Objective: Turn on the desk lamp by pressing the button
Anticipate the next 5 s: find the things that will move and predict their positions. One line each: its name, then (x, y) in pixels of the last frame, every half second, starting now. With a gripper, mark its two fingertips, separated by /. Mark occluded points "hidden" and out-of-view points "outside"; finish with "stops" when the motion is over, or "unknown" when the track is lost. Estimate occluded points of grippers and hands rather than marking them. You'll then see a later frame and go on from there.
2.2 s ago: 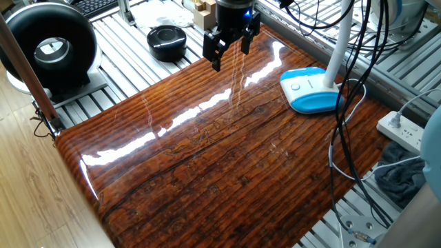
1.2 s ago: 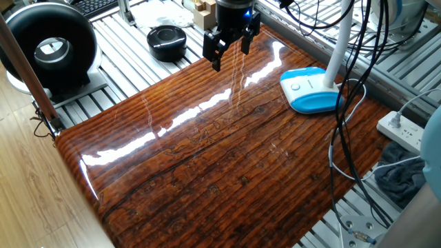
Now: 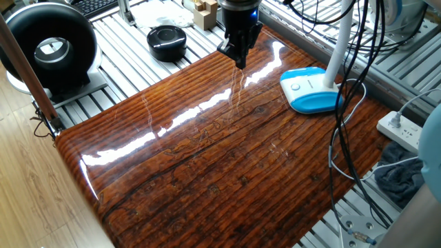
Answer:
gripper: (242, 67)/(242, 67) (243, 67)/(243, 67) (243, 66)/(243, 66) (245, 65)/(246, 65) (252, 67)/(252, 67) (254, 67)/(254, 67) (251, 70)/(251, 70) (245, 67)/(246, 67) (242, 62)/(242, 62) (256, 57)/(256, 57) (260, 58)/(260, 58)

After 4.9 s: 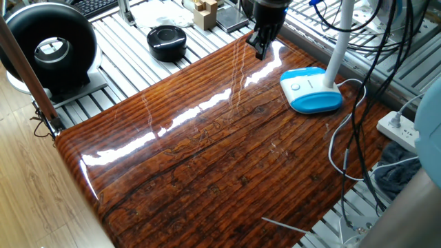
gripper: (260, 58)/(261, 58) (258, 56)/(258, 56) (254, 54)/(255, 54) (248, 54)/(248, 54) (234, 54)/(235, 54) (228, 57)/(228, 57) (236, 69)/(236, 69) (250, 75)/(251, 74) (261, 76)/(262, 76) (271, 73)/(272, 73) (277, 70)/(277, 69)

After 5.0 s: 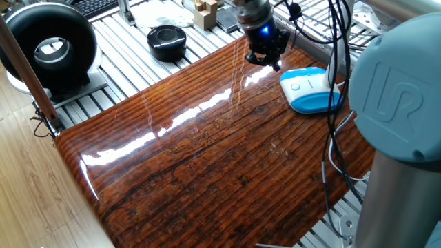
gripper: (277, 70)/(277, 69) (284, 71)/(284, 71) (290, 76)/(290, 76) (291, 78)/(292, 78) (292, 78)/(292, 77) (290, 77)/(290, 77) (289, 78)/(289, 78) (292, 83)/(292, 83) (293, 86)/(293, 86) stops

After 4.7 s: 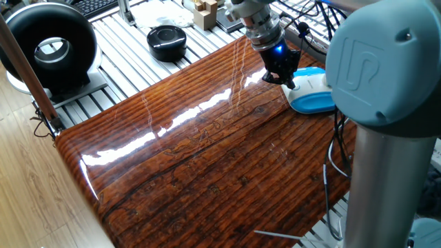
gripper: (292, 88)/(292, 88) (293, 89)/(293, 89) (294, 93)/(295, 92) (302, 76)/(302, 76) (304, 72)/(304, 72) (300, 75)/(301, 75) (296, 79)/(297, 79) (295, 82)/(295, 82) (295, 84)/(295, 84) stops

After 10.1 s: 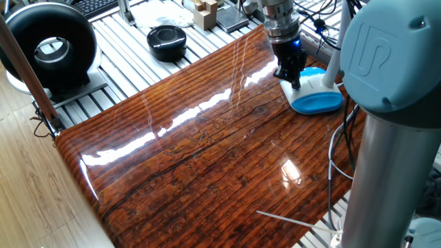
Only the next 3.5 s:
gripper: (296, 88)/(297, 88) (297, 87)/(298, 87) (296, 87)/(297, 87) (291, 88)/(291, 88) (282, 88)/(282, 88) (269, 90)/(269, 90) (260, 91)/(260, 91) (254, 92)/(254, 92)

